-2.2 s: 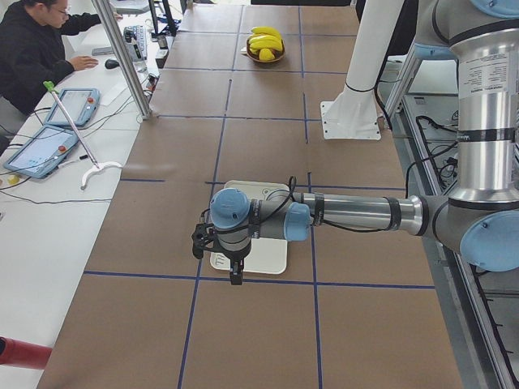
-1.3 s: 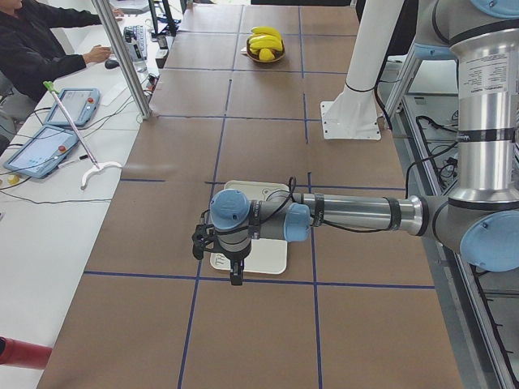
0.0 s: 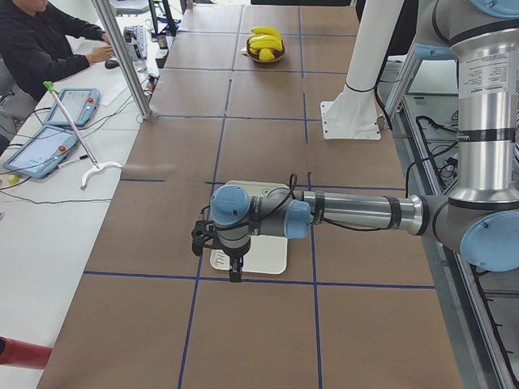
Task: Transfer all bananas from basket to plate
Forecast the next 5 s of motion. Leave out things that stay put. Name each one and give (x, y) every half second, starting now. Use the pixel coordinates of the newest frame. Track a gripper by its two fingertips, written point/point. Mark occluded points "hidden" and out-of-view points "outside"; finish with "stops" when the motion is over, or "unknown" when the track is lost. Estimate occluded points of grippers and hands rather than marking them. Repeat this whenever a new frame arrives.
yellow banana: (267, 33) (267, 33) (267, 33) (267, 33) (267, 33) (267, 33) (267, 33) (267, 33) (267, 28) (262, 22) (253, 17)
robot's right gripper: outside outside (270, 6)/(270, 2) (272, 21)/(272, 17) (273, 28)/(273, 24) (273, 31)/(272, 27) (272, 33)/(272, 29) (271, 35)/(271, 31) (271, 32)/(270, 31) (268, 13)/(268, 13) (267, 3)/(267, 4)

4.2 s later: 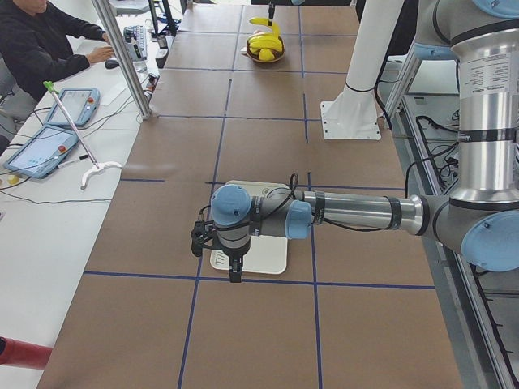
yellow banana: (267, 24) (258, 20) (249, 15) (243, 16) (253, 39) (262, 63) (267, 72) (271, 75) (274, 78) stops
robot's left gripper: (237, 276)/(239, 247) (237, 276)/(239, 247) (237, 274)/(238, 245) (226, 254)/(229, 226) (219, 217)/(222, 191) (225, 170)/(225, 147) (240, 128)/(237, 105) (255, 95)/(249, 73) (260, 85)/(254, 64) (264, 83)/(259, 64) (264, 77)/(261, 67)
robot's right gripper: (269, 26)/(269, 25) (268, 6)/(268, 6) (262, 2)/(262, 3) (244, 19)/(244, 19) (253, 52)/(252, 52) (266, 69)/(265, 69) (272, 73)/(272, 73) (275, 77)/(274, 77) stops

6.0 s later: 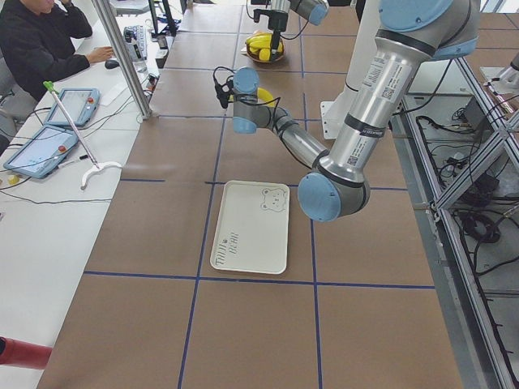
yellow banana: (255, 96) (254, 160) (252, 222) (252, 239) (251, 250) stops
robot's left gripper: (244, 99)/(241, 91) (232, 168)/(230, 160) (242, 224)/(239, 216) (241, 245)/(238, 237) (241, 255)/(238, 242) (237, 249)/(231, 227) (231, 221)/(228, 198) (230, 209)/(227, 186) (233, 199)/(230, 177) (235, 196)/(232, 174) (238, 192)/(235, 170)
robot's right gripper: (272, 60)/(271, 62) (260, 52)/(261, 53) (257, 51)/(258, 51) (257, 52)/(258, 51) (256, 51)/(258, 51) (253, 47)/(255, 46) (263, 42)/(264, 36) (267, 40)/(267, 31) (267, 43)/(266, 33) (268, 42)/(266, 32) (270, 37)/(267, 27)

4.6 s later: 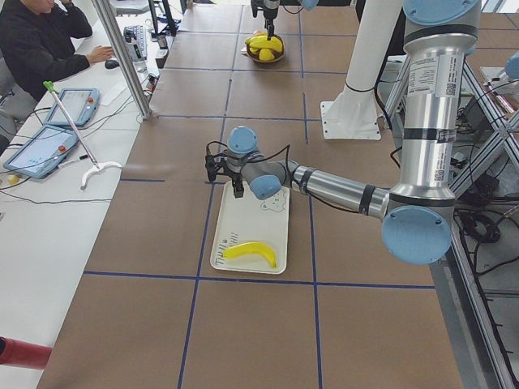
yellow banana: (265, 40) (265, 40) (265, 40) (265, 40) (265, 40) (264, 39) (264, 38) (263, 37) (260, 18) (259, 17) (257, 29)
robot's left gripper: (236, 194)/(232, 173) (239, 192)/(235, 170) (239, 191)/(235, 170) (239, 191)/(235, 170) (239, 191)/(235, 170) (239, 191)/(235, 170) (239, 191)/(235, 170) (239, 191)/(235, 170) (240, 190)/(236, 169) (237, 180)/(234, 159) (237, 148)/(232, 127)
robot's right gripper: (268, 40)/(266, 30) (271, 37)/(268, 27) (274, 38)/(271, 29) (274, 40)/(271, 31) (273, 41)/(270, 32) (272, 42)/(269, 33) (270, 40)/(269, 35) (268, 37)/(267, 32) (265, 18)/(264, 14) (260, 8)/(259, 6) (257, 23)/(257, 22)

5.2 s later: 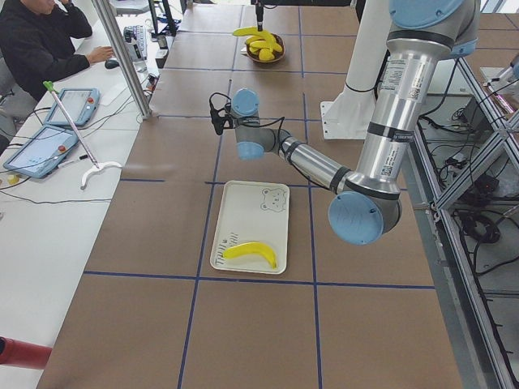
yellow banana: (256, 34) (266, 52) (275, 69) (277, 71) (278, 71) (278, 71) (278, 71) (263, 108) (247, 152) (250, 191) (252, 215)
robot's left gripper: (240, 137)/(234, 115) (249, 108)/(242, 87) (262, 91)/(255, 70) (268, 80)/(261, 61) (271, 76)/(264, 58) (268, 73)/(266, 65) (266, 73)/(263, 66) (250, 100)/(247, 93) (240, 160)/(238, 153) (245, 207)/(242, 199) (243, 225)/(240, 217)
robot's right gripper: (260, 31)/(259, 30) (271, 54)/(270, 53) (276, 63)/(275, 62) (279, 66)/(277, 65) (279, 66)/(278, 65) (279, 66)/(278, 65) (280, 62)/(277, 60) (281, 56)/(277, 55) (277, 53)/(275, 52) stops

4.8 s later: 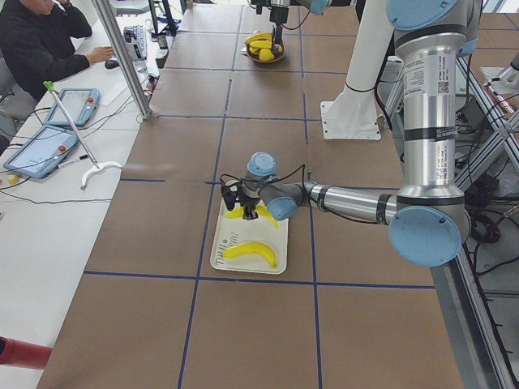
yellow banana: (252, 212) (252, 218) (251, 225) stops
robot's left gripper: (245, 218)/(242, 211) (242, 229)/(239, 221) (246, 234)/(240, 214) (240, 209)/(235, 187) (235, 194)/(231, 172) (238, 183)/(233, 162) (240, 177)/(235, 156) (240, 175)/(236, 154) stops
robot's right gripper: (275, 53)/(272, 51) (274, 53)/(272, 51) (271, 51)/(270, 49) (268, 49)/(269, 44) (270, 44)/(269, 36) (271, 44)/(270, 32) (272, 48)/(270, 36) (273, 50)/(271, 38) (273, 50)/(271, 38) (273, 49)/(271, 41) (271, 44)/(269, 39)

